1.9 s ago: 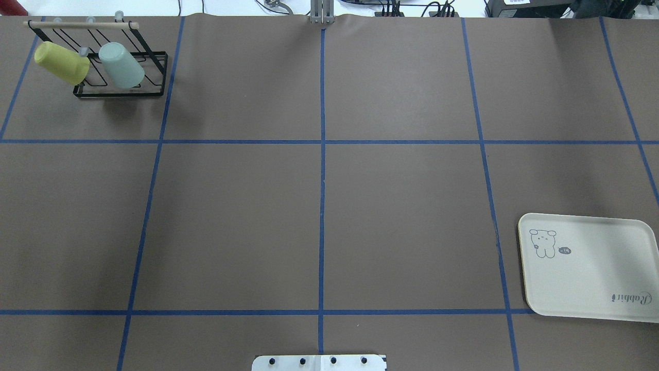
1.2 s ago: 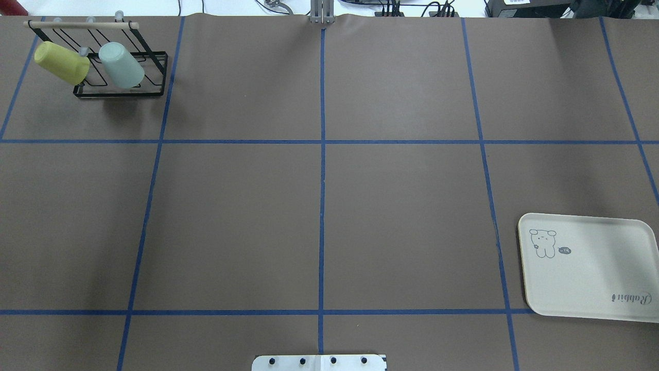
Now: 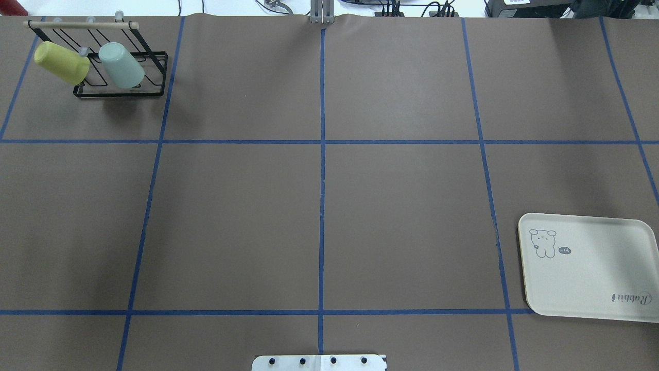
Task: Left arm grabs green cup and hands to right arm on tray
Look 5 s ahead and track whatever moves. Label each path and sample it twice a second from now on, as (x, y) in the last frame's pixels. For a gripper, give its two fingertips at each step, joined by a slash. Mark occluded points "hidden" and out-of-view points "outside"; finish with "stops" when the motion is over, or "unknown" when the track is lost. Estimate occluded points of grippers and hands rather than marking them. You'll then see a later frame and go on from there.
pale green cup: (122, 65) (122, 65) (122, 65) (122, 65) (122, 65) (122, 65) (122, 65) (122, 65) (122, 65) (119, 63) (109, 49)
robot's left gripper: outside outside (42, 63)/(82, 71) (79, 60)/(118, 68) (94, 67)/(132, 73) (96, 70)/(131, 75) (96, 63)/(132, 69) (98, 61)/(134, 67) (97, 57)/(132, 64) (102, 56)/(130, 61) (88, 32)/(117, 38)
robot's right gripper: outside outside outside (654, 164)/outside (651, 165)/outside stops

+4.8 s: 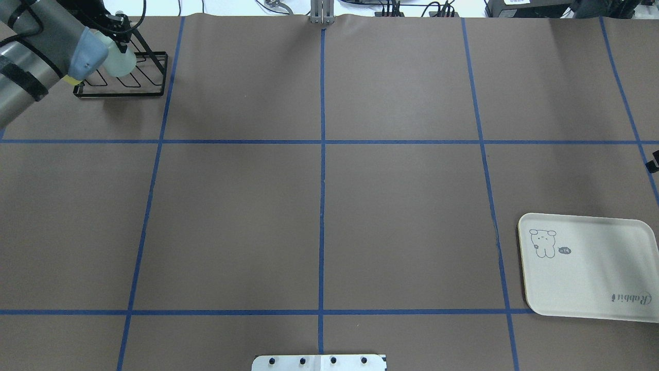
pale green cup: (113, 54) (101, 41) (112, 42) (187, 69) (259, 82) (275, 82) (270, 86) (266, 93) (259, 101) (268, 111) (282, 122)
robot's left gripper: (94, 43)/(122, 48) (78, 23)/(109, 29) (81, 29)/(116, 32) (173, 75)/(206, 66) (244, 85)/(268, 64) (259, 93)/(273, 63) (253, 103)/(260, 66) (257, 114)/(258, 71) (249, 125)/(249, 76) (260, 135)/(259, 83) (273, 147)/(273, 96)
robot's right gripper: (650, 168)/outside (649, 167)/outside (630, 159)/outside (552, 137)/(587, 132) (479, 126)/(510, 131) (439, 119)/(465, 135) (384, 125)/(408, 150) (341, 145)/(360, 169) (318, 133)/(329, 163) (312, 127)/(322, 158) (310, 127)/(318, 157)

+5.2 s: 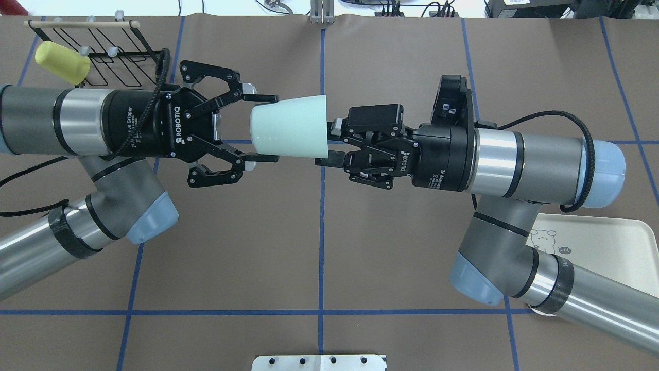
pale green cup: (289, 128) (299, 130) (308, 132) (333, 136) (406, 147) (479, 159) (556, 177) (582, 206) (604, 235) (610, 248) (611, 253)
robot's left gripper: (280, 154)/(280, 102) (290, 169)/(291, 118) (293, 179)/(294, 119) (273, 179)/(272, 105) (259, 148)/(256, 80) (266, 138)/(275, 79) (272, 130)/(286, 72) stops
robot's right gripper: (310, 130)/(316, 157) (310, 135)/(314, 156) (314, 145)/(315, 153) (324, 148)/(324, 151) (393, 149)/(393, 150) (482, 164)/(483, 165) (563, 178)/(565, 179) (607, 228)/(609, 228) (619, 239)/(621, 239) (618, 245)/(620, 245) (617, 248)/(624, 247)

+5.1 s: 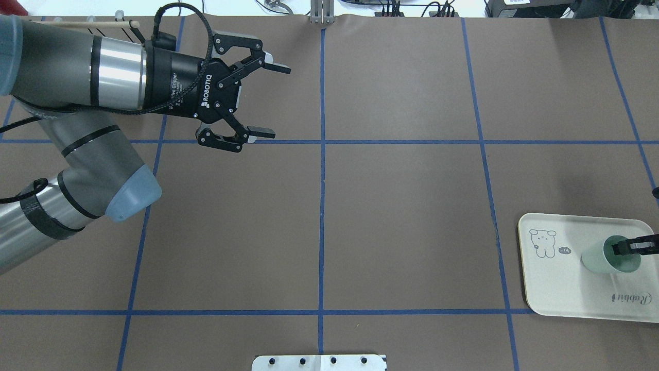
robot's left gripper: (275, 130)/(289, 73) (265, 128)/(285, 80) (172, 102)/(197, 67) (43, 68)/(76, 51) outside outside outside outside outside stops
robot's right gripper: (616, 248)/(626, 247) (627, 251)/outside (638, 205)/outside (627, 145)/outside (620, 127)/outside (645, 118)/outside (658, 121)/outside outside outside outside outside

